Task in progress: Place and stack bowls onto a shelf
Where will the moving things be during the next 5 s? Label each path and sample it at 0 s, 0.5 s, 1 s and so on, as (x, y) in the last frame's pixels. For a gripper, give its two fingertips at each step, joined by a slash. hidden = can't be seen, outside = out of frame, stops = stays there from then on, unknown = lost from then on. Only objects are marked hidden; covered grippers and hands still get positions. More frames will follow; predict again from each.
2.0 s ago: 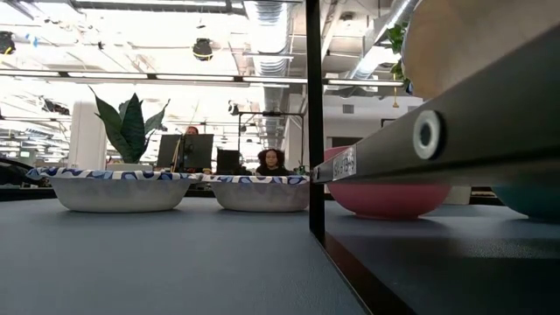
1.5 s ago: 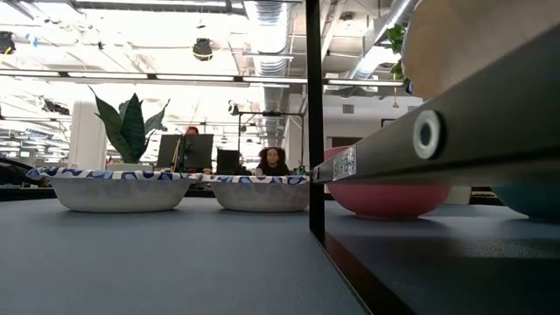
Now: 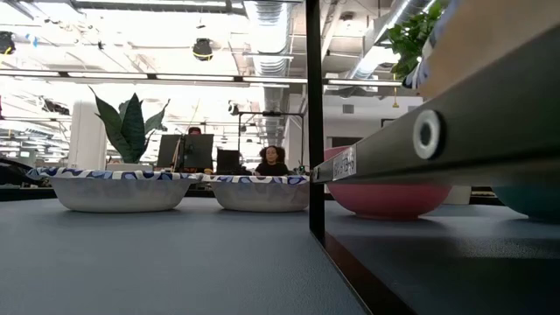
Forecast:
robot's left gripper: outside outside outside outside outside outside (212, 52)/(213, 37) (196, 72)/(195, 58) (187, 94)/(187, 81) (186, 99)/(188, 86) (190, 98)/(192, 85)
robot's right gripper: outside outside outside outside outside outside outside outside/(319, 22) (283, 95)/(289, 113) (285, 162)/(297, 173) (290, 181)/(304, 187)

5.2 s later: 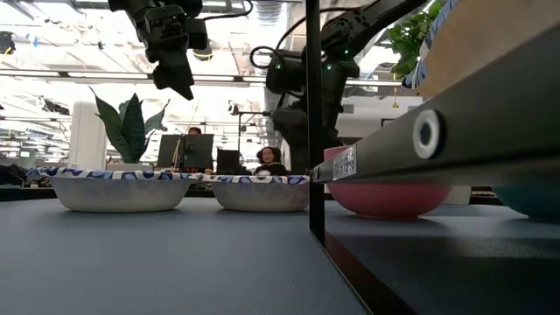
white paper bowl with blue rim: (263, 192) (265, 192) (270, 168) (289, 78) (367, 2) hidden hidden hidden hidden hidden hidden
robot's left gripper: (190, 98)/(192, 85) (190, 98)/(191, 86) (190, 99)/(192, 86) (190, 99)/(193, 87) (203, 93)/(206, 79) (204, 89)/(206, 73) stops
robot's right gripper: (291, 195)/(305, 200) (299, 202)/(304, 204) (299, 185)/(299, 185) (316, 93)/(316, 93) (410, 7)/(410, 7) outside outside outside outside outside outside

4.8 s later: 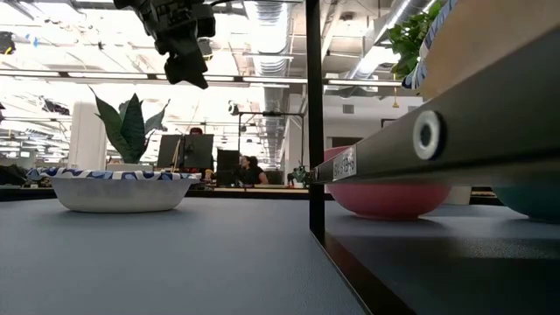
white paper bowl with blue rim: (506, 60) (506, 60) (488, 56) (469, 58) (450, 60) (450, 60) (450, 60) (459, 57) (452, 59) (441, 63) (431, 65)
robot's left gripper: (205, 87)/(205, 72) (205, 87)/(205, 73) (205, 88)/(206, 74) (205, 88)/(206, 74) (207, 84)/(207, 67) (207, 78)/(206, 59) (210, 77)/(209, 58) (213, 76)/(212, 58) stops

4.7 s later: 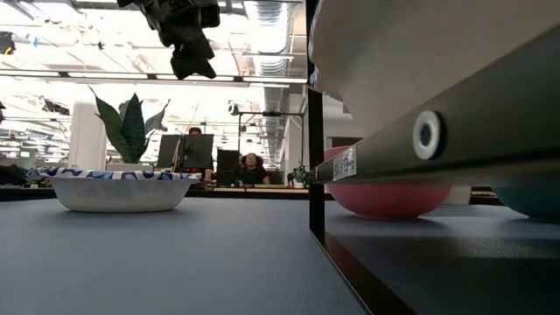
white paper bowl with blue rim: (437, 64) (427, 66) (425, 66) (425, 66) (425, 66) (425, 66) (425, 66) (425, 66) (431, 65) (441, 64) (452, 63)
robot's left gripper: (213, 76)/(212, 58) (215, 75)/(213, 57) (220, 73)/(218, 52) (211, 56)/(207, 18) outside (221, 18)/outside (232, 38)/(233, 19) (249, 53)/(249, 53) (264, 94)/(264, 94) (326, 67)/(326, 67) (324, 73)/(324, 73)

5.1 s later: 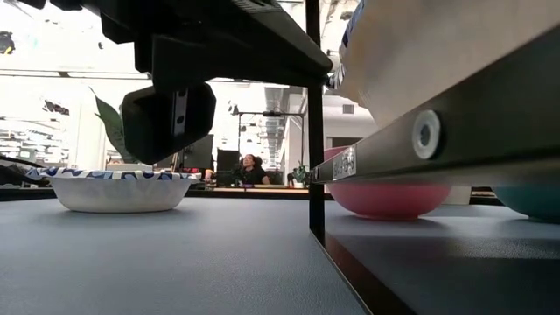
white paper bowl with blue rim: (454, 63) (454, 63) (463, 61) (467, 60) (469, 59) stops
robot's left gripper: (324, 73)/(324, 73) (333, 58)/(333, 58) (347, 77)/(347, 77) (348, 79)/(348, 79) (353, 86)/(353, 86) (302, 96)/(302, 96) (175, 53)/(175, 53) (97, 50)/(98, 49) (76, 68)/(81, 61) (75, 69)/(81, 61) (79, 69)/(86, 61)
robot's right gripper: outside outside outside outside outside outside outside outside/(415, 35) (263, 38)/(276, 69) (214, 101)/(234, 122) (192, 143)/(215, 160)

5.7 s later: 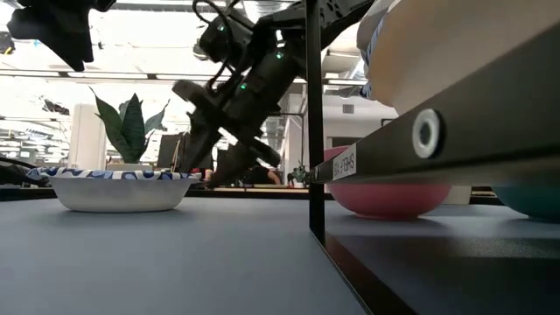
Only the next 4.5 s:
white paper bowl with blue rim: (118, 189) (119, 164) (179, 129) (261, 67) (331, 4) hidden hidden hidden hidden hidden
robot's left gripper: (82, 69)/(89, 62) (85, 69)/(93, 62) (90, 69)/(98, 62) (98, 67)/(107, 61) (105, 64)/(115, 56) (111, 61)/(120, 53) (111, 65)/(121, 57) stops
robot's right gripper: (181, 182)/(205, 196) (193, 195)/(194, 195) (222, 157)/(222, 157) (314, 67)/(314, 67) outside outside outside outside outside outside

